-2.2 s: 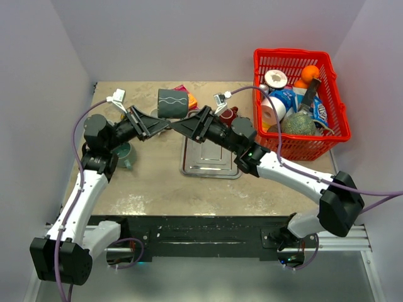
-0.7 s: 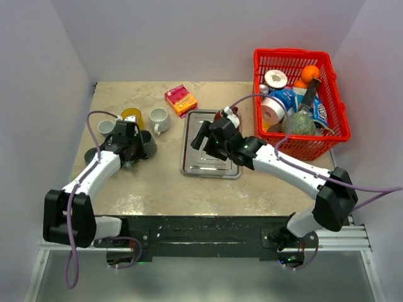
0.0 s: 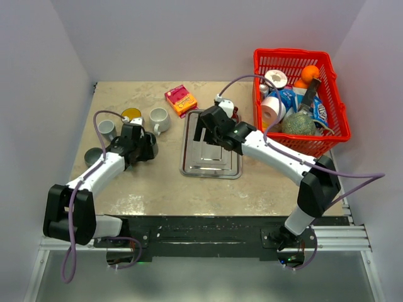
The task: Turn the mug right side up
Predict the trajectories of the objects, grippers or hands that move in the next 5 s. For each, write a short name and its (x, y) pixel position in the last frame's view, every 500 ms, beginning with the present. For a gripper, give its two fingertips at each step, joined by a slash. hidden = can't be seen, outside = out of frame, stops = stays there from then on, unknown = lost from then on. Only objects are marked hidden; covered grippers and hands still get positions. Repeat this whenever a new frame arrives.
red mug with white interior: (227, 118) hidden (225, 125) (224, 127) (221, 131) (219, 134) (218, 134) (216, 137) (219, 145) (216, 152) (203, 146)
robot's left gripper: (140, 155)/(152, 154) (134, 143)/(155, 140) (137, 142)/(158, 139) (139, 144)/(159, 141) (140, 147)/(161, 144) (142, 149)/(162, 146) (142, 150)/(162, 147) (143, 151)/(163, 148) (143, 152)/(163, 150) (152, 151)/(170, 148) (162, 145)/(177, 138)
robot's right gripper: (198, 135)/(219, 138) (215, 119)/(236, 118) (219, 110)/(237, 110) (217, 110)/(233, 111) (216, 119)/(229, 120) (218, 120)/(231, 122) (217, 119)/(226, 121) (211, 124)/(214, 123) (210, 134)/(212, 132) (209, 141)/(211, 140) (203, 138)/(205, 137)

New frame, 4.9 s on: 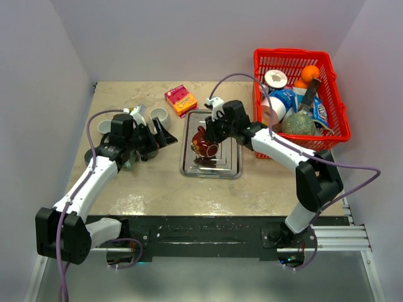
red mug with white interior: (205, 145) (192, 154) (188, 156) (188, 157) (188, 157) (187, 156) (177, 153) (173, 147) (165, 157) (162, 160) (161, 161)
robot's left gripper: (161, 146)/(176, 140) (168, 142)/(182, 133) (177, 145)/(189, 137) (178, 145)/(186, 140) (183, 146)/(186, 144) (183, 146)/(186, 144) (174, 144)/(177, 143) (168, 140)/(172, 140) (160, 151)/(164, 151) (158, 156)/(162, 156) (156, 157)/(159, 157)
robot's right gripper: (204, 137)/(207, 136) (189, 149)/(192, 147) (185, 150)/(187, 148) (185, 153)/(188, 151) (184, 152)/(187, 150) (183, 153)/(187, 151) (185, 152)/(201, 145) (193, 167)/(208, 163) (201, 168)/(214, 167) (207, 173)/(220, 172) (218, 170)/(230, 170)

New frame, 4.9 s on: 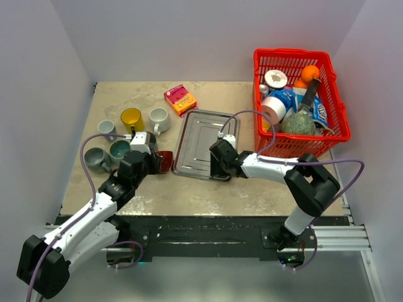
red mug with white interior: (161, 161) (161, 160) (169, 167) (180, 172) (180, 173) (177, 172) (173, 174) (170, 171) (170, 156) (169, 146) (169, 143)
robot's left gripper: (157, 157)/(160, 157) (158, 157)/(161, 157) (164, 164)/(168, 164) (176, 169)/(179, 171) (176, 170)/(179, 172) (173, 167)/(176, 169) (172, 165)/(175, 167) (163, 150)/(179, 160) (156, 139)/(176, 147) (154, 140)/(175, 147) (151, 140)/(173, 146)
robot's right gripper: (214, 170)/(226, 170) (227, 169)/(239, 170) (210, 154)/(224, 154) (192, 154)/(205, 156) (184, 167)/(198, 169) (183, 171)/(190, 173) (184, 173)/(185, 174) (180, 173)/(181, 173) (181, 151)/(182, 151) (181, 138)/(182, 138) (178, 136)/(183, 135)

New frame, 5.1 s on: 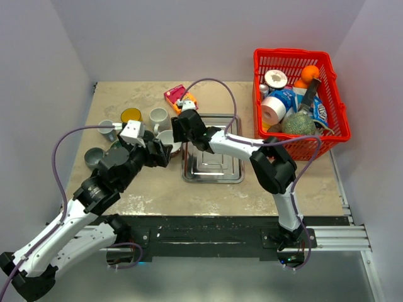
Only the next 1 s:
robot's left gripper: (148, 139)/(171, 144) (129, 136)/(155, 138) (113, 137)/(141, 138)
robot's right gripper: (174, 134)/(185, 132) (185, 117)/(207, 114) (243, 112)/(267, 116)

